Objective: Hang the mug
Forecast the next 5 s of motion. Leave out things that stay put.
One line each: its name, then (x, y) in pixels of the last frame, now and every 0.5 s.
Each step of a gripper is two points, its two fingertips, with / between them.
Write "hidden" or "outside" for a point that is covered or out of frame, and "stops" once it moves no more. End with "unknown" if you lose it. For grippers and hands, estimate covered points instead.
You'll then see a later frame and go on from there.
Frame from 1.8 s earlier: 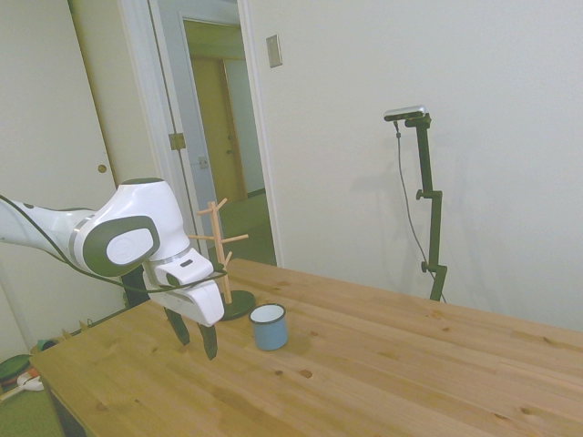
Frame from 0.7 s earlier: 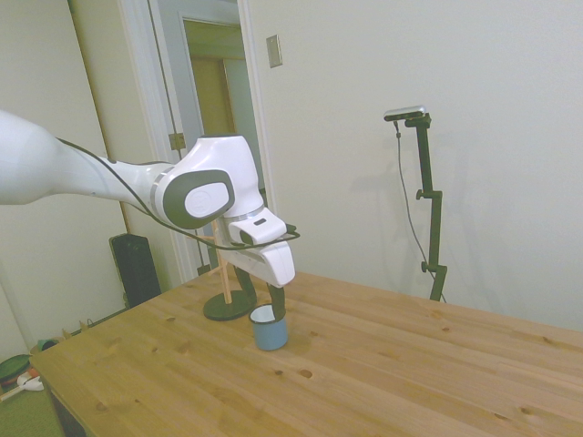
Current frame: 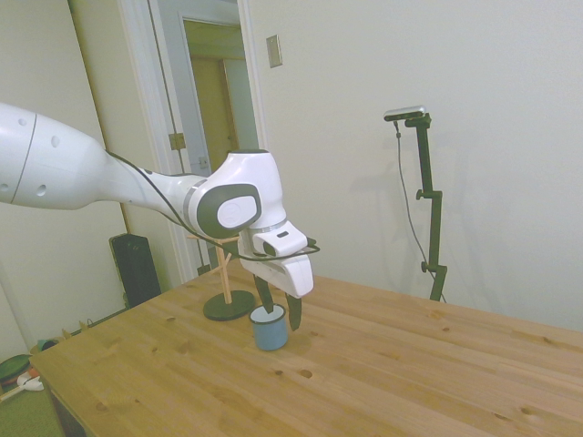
blue enamel mug: (269, 328) (269, 328) (269, 328) (269, 328) (269, 328) (265, 319) (260, 308) (255, 298) (238, 264) (224, 232) (222, 211)
robot gripper: (270, 313)/(295, 330) (270, 318)/(294, 335) (271, 322)/(293, 339) (272, 325)/(290, 340) (273, 327)/(287, 339) (271, 319)/(281, 327) (267, 308)/(275, 314) (264, 297)/(269, 300) (248, 260)/(253, 262) (235, 225)/(239, 227) (234, 205)/(238, 206)

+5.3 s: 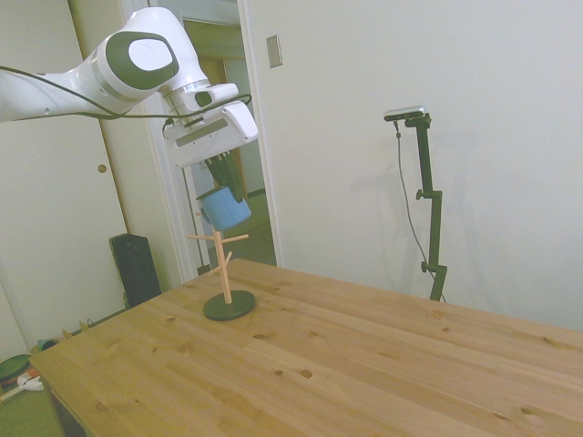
blue enamel mug: (223, 208) (220, 206) (220, 203) (217, 203) (213, 204) stops
robot gripper: (236, 201)/(240, 202) (233, 198)/(237, 199) (231, 197)/(235, 197) (229, 197)/(233, 197) (225, 198)/(229, 198) stops

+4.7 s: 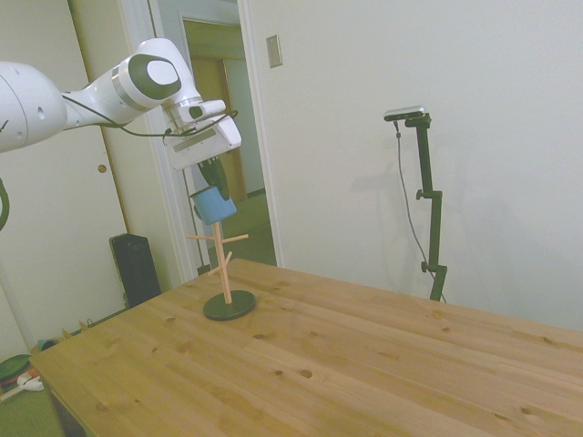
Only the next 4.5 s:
blue enamel mug: (212, 206) (210, 208) (209, 206) (208, 205) (209, 204) (210, 205) (198, 221) (201, 235) (196, 237) (197, 237)
robot gripper: (223, 199)/(227, 200) (221, 201)/(225, 202) (220, 200)/(224, 201) (219, 200)/(223, 201) (220, 198)/(223, 199) (220, 199)/(224, 200) (221, 202)/(227, 201) (221, 204)/(235, 199) (217, 203)/(240, 194) (225, 195)/(251, 189)

